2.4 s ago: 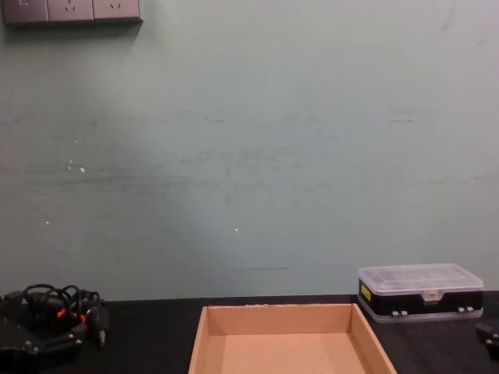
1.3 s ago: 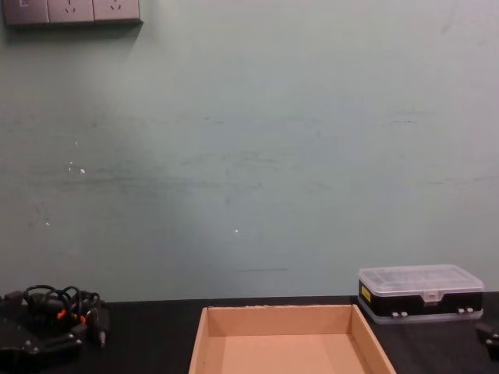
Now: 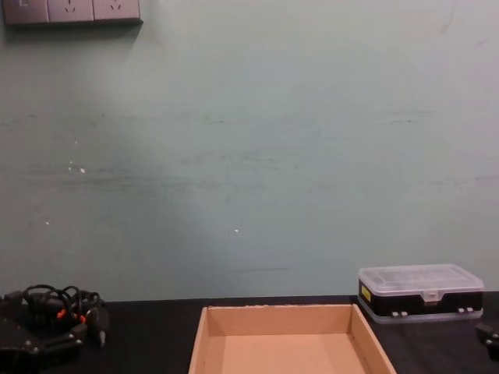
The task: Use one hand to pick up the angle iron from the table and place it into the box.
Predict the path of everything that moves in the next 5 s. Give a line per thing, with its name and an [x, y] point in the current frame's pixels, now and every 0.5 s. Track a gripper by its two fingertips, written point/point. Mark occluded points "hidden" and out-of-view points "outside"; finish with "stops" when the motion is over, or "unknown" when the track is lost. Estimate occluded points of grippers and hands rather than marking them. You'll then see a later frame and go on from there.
robot's right gripper: [483, 333]/outside [483, 333]/outside [483, 333]/outside [483, 333]/outside [483, 333]/outside [483, 333]/outside [484, 332]/outside outside outside outside outside

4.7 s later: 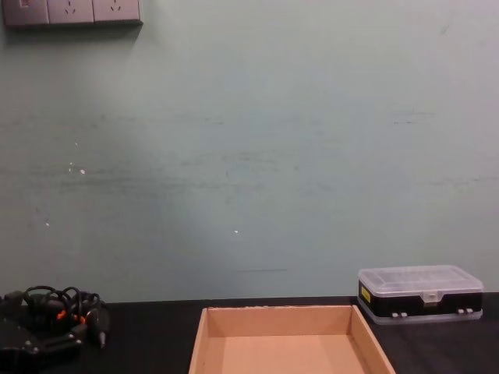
robot's right gripper: outside outside outside outside outside outside outside outside outside [446, 345]/[457, 324] [353, 315]/[366, 299]

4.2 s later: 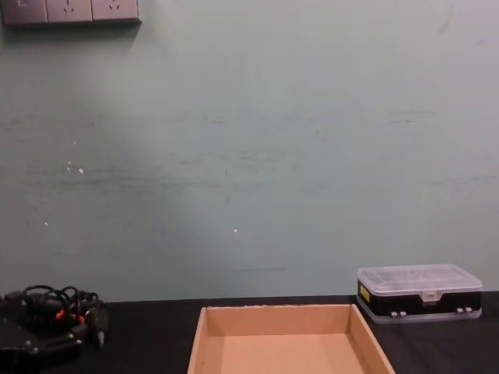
silver angle bracket: hidden hidden hidden [312, 336] [311, 350] [312, 356] stops
robot's right gripper: outside [396, 321]/[408, 303] [328, 320]/[342, 306] [302, 328]/[316, 315] [301, 344]/[316, 331] [296, 348]/[319, 328] [290, 355]/[326, 322] [296, 355]/[332, 322] [311, 341]/[352, 309] outside outside

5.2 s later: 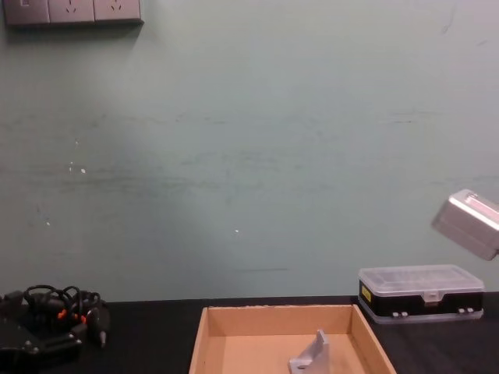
silver angle bracket: hidden hidden hidden hidden hidden [375, 372] [306, 325] [279, 338] [269, 351] [271, 357] [271, 357]
robot's right gripper: outside outside outside outside outside [367, 372]/[371, 366] [298, 306]/[302, 301] [265, 319]/[270, 314] [264, 334]/[268, 330] [257, 338]/[270, 325] [250, 346]/[279, 317]

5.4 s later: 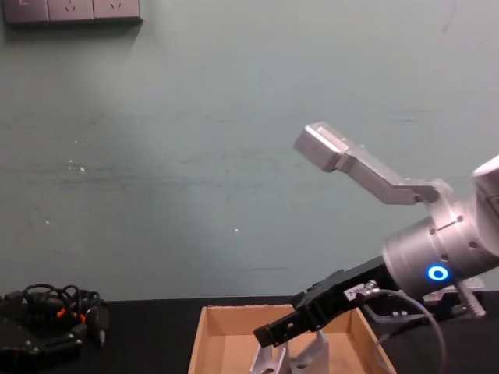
robot's right gripper: [261, 339]/[294, 305] [301, 356]/[336, 314] outside outside outside outside outside outside outside [338, 346]/[360, 328] [331, 333]/[351, 318]

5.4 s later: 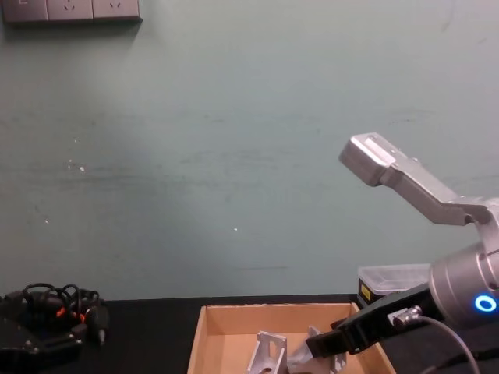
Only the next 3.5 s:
silver angle bracket: [325, 360] [321, 364] [324, 368] [330, 371] stops
robot's right gripper: [313, 348]/[333, 334] [307, 355]/[327, 340] [303, 358]/[332, 336] [297, 362]/[340, 330] [307, 346]/[351, 313] [393, 304]/[451, 271] [406, 338]/[463, 300] [405, 337]/[462, 299]

